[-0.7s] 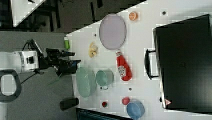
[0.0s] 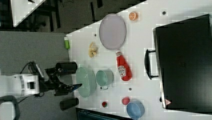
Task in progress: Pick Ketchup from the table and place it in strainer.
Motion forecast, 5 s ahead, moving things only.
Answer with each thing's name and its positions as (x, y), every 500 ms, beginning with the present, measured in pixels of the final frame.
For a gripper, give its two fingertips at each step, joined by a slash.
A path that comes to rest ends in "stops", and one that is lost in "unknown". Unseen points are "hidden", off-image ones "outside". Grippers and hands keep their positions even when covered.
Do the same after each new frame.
red ketchup bottle: (124, 67) (124, 67) (124, 67) (124, 67) (123, 66) (122, 65) (120, 65) (97, 64) (76, 66) (72, 74) (73, 81)
black robot gripper: (63, 70)/(82, 85) (81, 70)/(95, 80) (99, 70)/(109, 76) (117, 70)/(122, 71) (118, 70)/(124, 70) (119, 69)/(125, 70) (118, 68)/(125, 69) (96, 67)/(103, 67) (74, 70)/(81, 71) (70, 77)/(77, 78) (72, 85)/(77, 86)

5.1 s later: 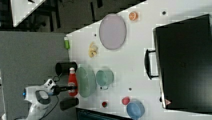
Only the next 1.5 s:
red ketchup bottle: (73, 83) (81, 84) (86, 85) (86, 85)
black robot gripper: (72, 87)/(77, 88) (73, 83)/(80, 83) (68, 74)/(76, 76) (60, 66)/(67, 69)

